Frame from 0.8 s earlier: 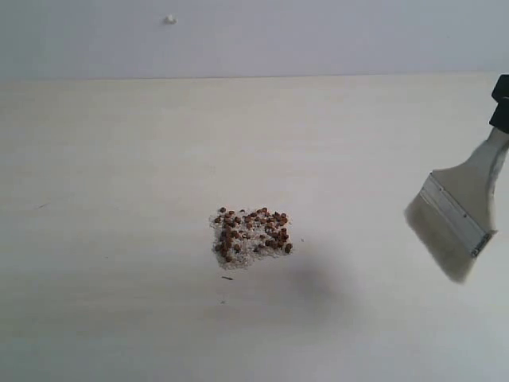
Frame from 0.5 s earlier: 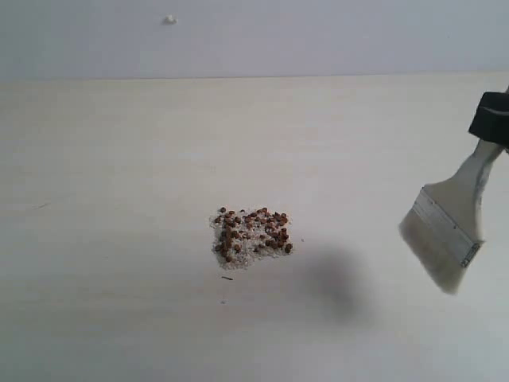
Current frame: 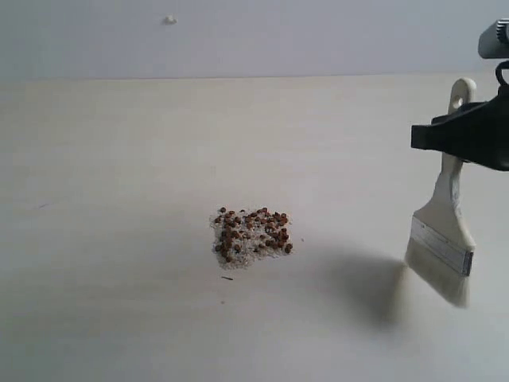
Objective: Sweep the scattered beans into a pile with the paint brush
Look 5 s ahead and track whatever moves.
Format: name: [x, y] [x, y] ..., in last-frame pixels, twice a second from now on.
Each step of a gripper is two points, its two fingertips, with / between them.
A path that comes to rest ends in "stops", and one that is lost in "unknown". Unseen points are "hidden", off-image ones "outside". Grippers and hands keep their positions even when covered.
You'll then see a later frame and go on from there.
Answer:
wooden paint brush: [445, 224] [449, 247] [411, 254] [321, 244] [345, 239] [346, 241] stops
robot's right gripper: [435, 126]/[445, 126] [433, 150]/[443, 150] [366, 157]/[374, 156] [289, 154]/[295, 155] [308, 159]/[314, 160] [315, 163]/[324, 166] [361, 88]/[371, 89] [476, 107]/[476, 107] outside outside outside

